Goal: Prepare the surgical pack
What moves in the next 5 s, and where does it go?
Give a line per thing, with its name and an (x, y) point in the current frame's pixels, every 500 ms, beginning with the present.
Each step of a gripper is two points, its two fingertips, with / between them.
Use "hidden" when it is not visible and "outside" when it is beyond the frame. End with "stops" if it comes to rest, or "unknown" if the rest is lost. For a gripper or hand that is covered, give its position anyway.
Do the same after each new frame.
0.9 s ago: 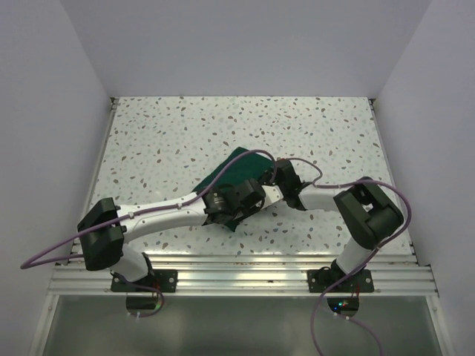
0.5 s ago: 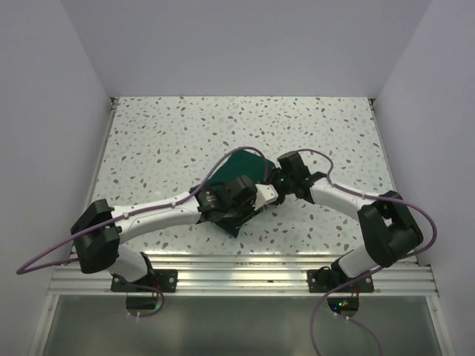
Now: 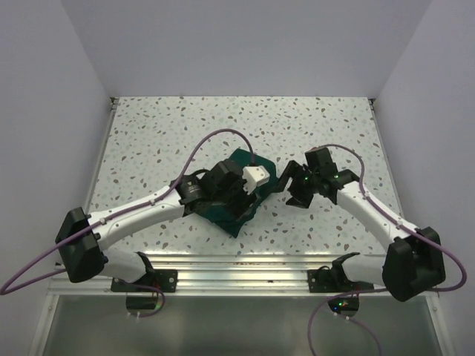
folded green surgical drape: (237, 191) (237, 191) (237, 191) (237, 191) (241, 192) (246, 194) (248, 193) (247, 182) (245, 165) (244, 156) (243, 156)
robot's left gripper: (240, 198)/(250, 212) (242, 198)/(256, 214) (242, 204)/(251, 214) (241, 214)/(241, 214) (231, 215)/(242, 228) (250, 204)/(252, 207) (253, 232)/(253, 232) (239, 217)/(239, 217) (232, 192)/(234, 193) (225, 178)/(230, 180) (194, 160)/(210, 161)
robot's right gripper: (270, 191)/(285, 202) (259, 175)/(274, 188) (257, 174)/(267, 185) (268, 183)/(268, 183) (277, 192)/(284, 197) (276, 178)/(280, 181) (277, 206)/(277, 207) (276, 204)/(276, 204) (272, 182)/(272, 182) (280, 176)/(280, 176) (280, 181)/(295, 187)

